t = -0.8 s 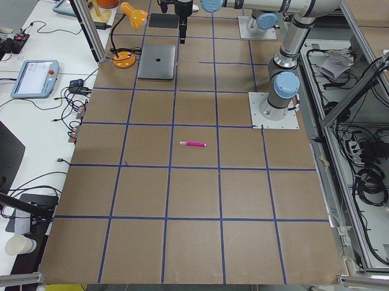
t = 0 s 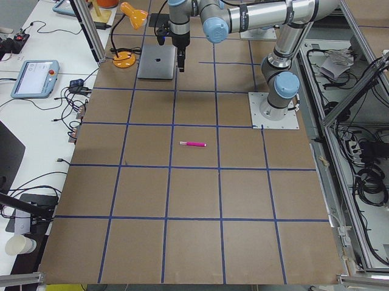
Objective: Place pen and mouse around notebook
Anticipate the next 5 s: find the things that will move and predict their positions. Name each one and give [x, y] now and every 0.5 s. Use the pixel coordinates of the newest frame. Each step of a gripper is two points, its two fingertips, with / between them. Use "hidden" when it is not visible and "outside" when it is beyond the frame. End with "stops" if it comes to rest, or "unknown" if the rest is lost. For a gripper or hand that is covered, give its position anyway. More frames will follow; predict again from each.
pink pen: [193, 144] [193, 144] [193, 144] [191, 140] [189, 133] [187, 113] [186, 81] [187, 60] [193, 63] stops
white computer mouse: hidden hidden hidden [191, 8] [191, 8] [188, 6] [184, 4] [177, 5] [166, 16] [165, 19] [165, 21]
right gripper: [182, 72]/[182, 68] [186, 102]/[186, 97] [190, 131]/[190, 127] [191, 143]/[191, 139] [189, 135]/[189, 131] [187, 114]/[188, 112] [185, 82]/[187, 81] [185, 59]/[188, 60] [191, 62]/[195, 63] [192, 61]/[196, 62] [191, 59]/[195, 58]
left gripper: outside outside outside outside [192, 10]/[191, 5] [189, 8]/[189, 4] [184, 6]/[184, 2] [177, 7]/[177, 3] [164, 17]/[164, 13] [163, 22]/[163, 17] [163, 18]/[163, 13]

